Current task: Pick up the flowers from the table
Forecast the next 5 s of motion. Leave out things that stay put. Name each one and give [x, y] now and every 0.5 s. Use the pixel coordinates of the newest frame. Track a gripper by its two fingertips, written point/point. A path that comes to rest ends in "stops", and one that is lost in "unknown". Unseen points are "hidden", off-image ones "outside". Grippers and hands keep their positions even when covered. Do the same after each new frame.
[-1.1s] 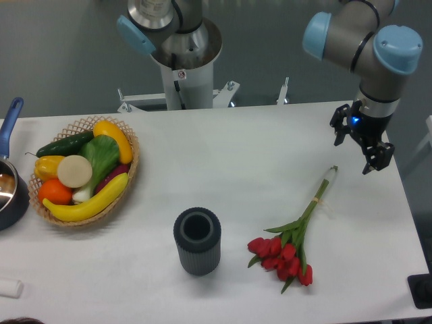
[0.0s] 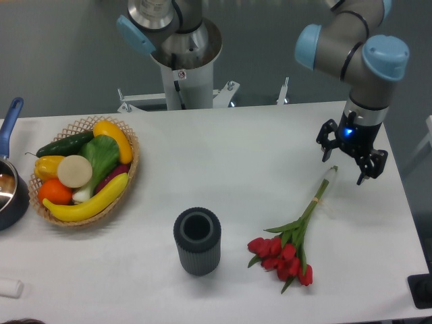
bouquet of red tulips: [293, 238] [293, 238] [293, 238] [293, 238] [293, 238] [293, 237] [291, 236] [300, 234] [309, 232] [309, 216] [303, 202]
gripper: [358, 182]/[326, 161] [350, 193]/[317, 174] [340, 211]/[307, 193] [330, 218]/[298, 199] [325, 223]/[294, 204] [314, 222]/[294, 208] [310, 219]/[301, 213] [311, 215]/[306, 212] [324, 212]/[319, 209] [314, 206]/[307, 203] [302, 197]/[295, 193]

